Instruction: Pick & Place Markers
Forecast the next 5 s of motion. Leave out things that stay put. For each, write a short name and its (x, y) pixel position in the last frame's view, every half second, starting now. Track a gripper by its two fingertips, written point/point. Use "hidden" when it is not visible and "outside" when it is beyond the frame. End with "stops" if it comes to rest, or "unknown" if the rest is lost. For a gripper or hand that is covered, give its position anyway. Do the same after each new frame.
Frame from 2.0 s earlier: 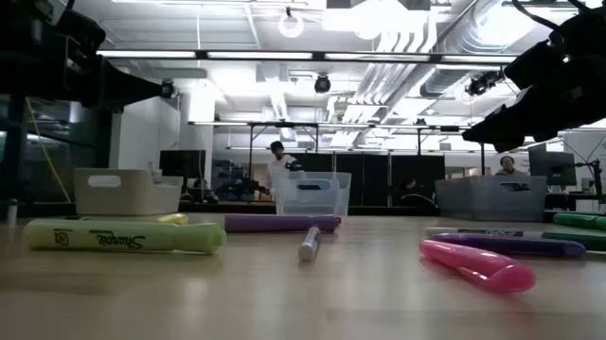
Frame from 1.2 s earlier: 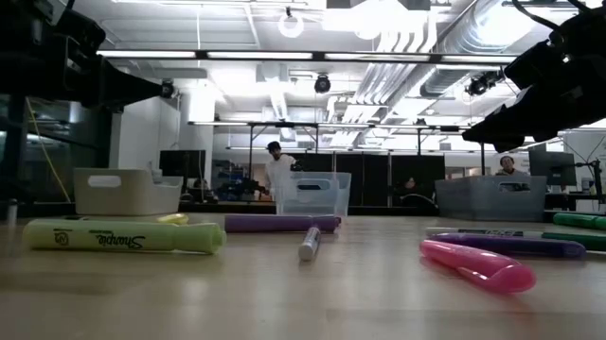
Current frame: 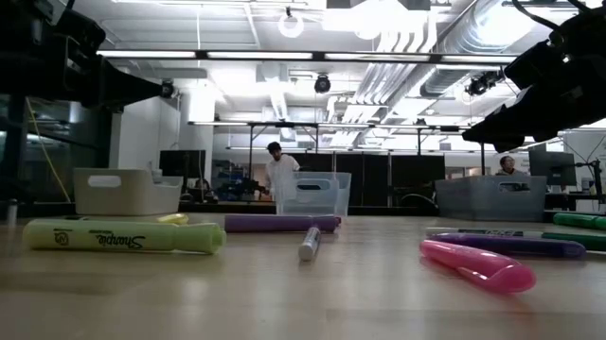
robot's right gripper: (472, 132)/(464, 137) (472, 132)/(464, 137) (472, 132)/(464, 137) (472, 131)/(463, 135) (475, 128)/(468, 138) (479, 113)/(475, 125) (445, 130)/(448, 140) (438, 176)/(451, 183) (478, 168)/(492, 169) (511, 179)/(526, 176) (548, 198)/(581, 184)

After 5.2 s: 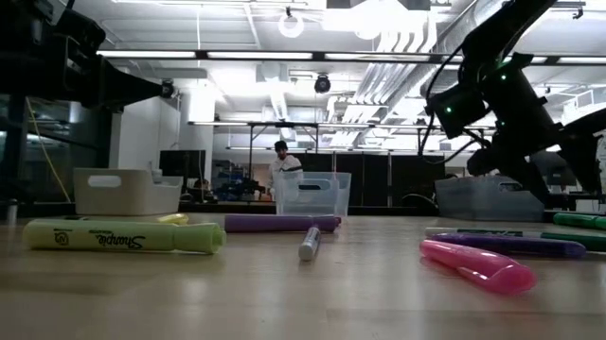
green highlighter: (584, 221) (584, 221) (584, 221) (584, 221) (584, 221) (584, 221) (584, 221) (584, 221) (584, 221) (584, 220) (559, 218)
robot's right gripper: (561, 204)/(598, 189) (562, 206)/(601, 191) (568, 213)/outside (563, 226)/(601, 212) (560, 229)/(597, 217) (554, 215)/(591, 204) (563, 194)/(598, 183) (588, 190)/(589, 189) (604, 200)/(604, 200) outside (592, 230)/(592, 230)

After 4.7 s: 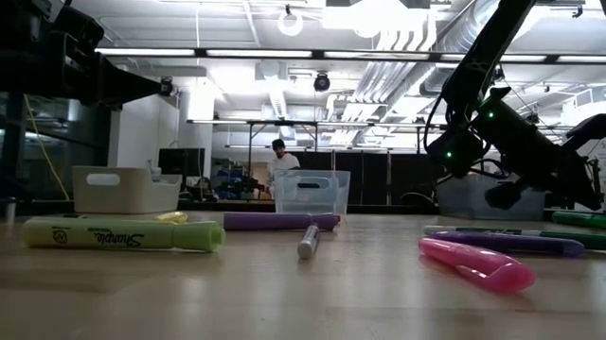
green highlighter: (583, 219) (544, 217) (543, 219) (542, 220) (561, 222) stops
gray plastic bin: (490, 196) (484, 196) (480, 197) stops
robot's right gripper: (604, 214)/(604, 214) (588, 227)/(589, 227) (563, 218)/(563, 218) (545, 197)/(545, 197) (565, 182)/(565, 183) (588, 143)/(588, 143) (602, 140)/(602, 140) outside (570, 166)/(570, 166) (569, 188)/(569, 187) (541, 200)/(568, 195)

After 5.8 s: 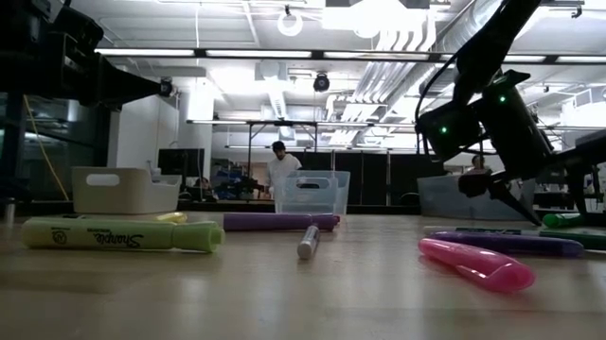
green highlighter: (563, 220) (552, 220) (541, 220) (515, 219) (489, 193) (456, 156) (422, 117) (431, 117) (444, 140) (454, 172) (458, 194)
robot's right gripper: (544, 233)/(589, 225) (549, 234)/(565, 231) (542, 230)/(554, 228) (513, 224)/(524, 224) (484, 200)/(493, 201) (445, 150)/(452, 154) (418, 121)/(423, 124) (423, 120)/(429, 122) (444, 141)/(450, 141) (459, 175)/(466, 174) (469, 190)/(476, 188)

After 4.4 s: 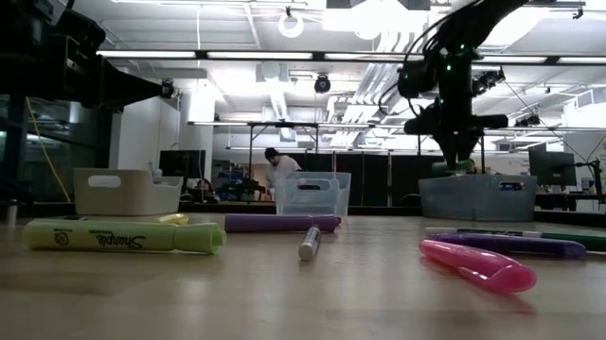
green highlighter: (453, 167) (458, 193) (458, 197) (461, 204) (463, 210) (459, 213) (450, 213) stops
robot's right gripper: (454, 170)/(460, 170) (469, 188)/(475, 186) (470, 194)/(476, 191) (474, 211)/(481, 209) (473, 212)/(481, 210) (466, 206)/(482, 202) (465, 186)/(482, 183) (456, 158)/(471, 159) (443, 138)/(454, 146) (494, 122)/(501, 134) (569, 105)/(586, 114)

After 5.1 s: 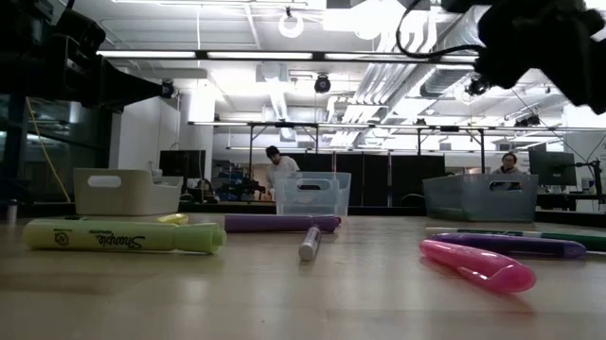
light purple highlighter: hidden hidden hidden hidden hidden hidden (602, 229) (578, 219) (538, 191) (483, 137) (428, 83)
robot's right gripper: (588, 102)/outside outside outside outside outside outside outside outside (511, 193)/(525, 198) (412, 122)/(421, 130) (380, 81)/(386, 88)

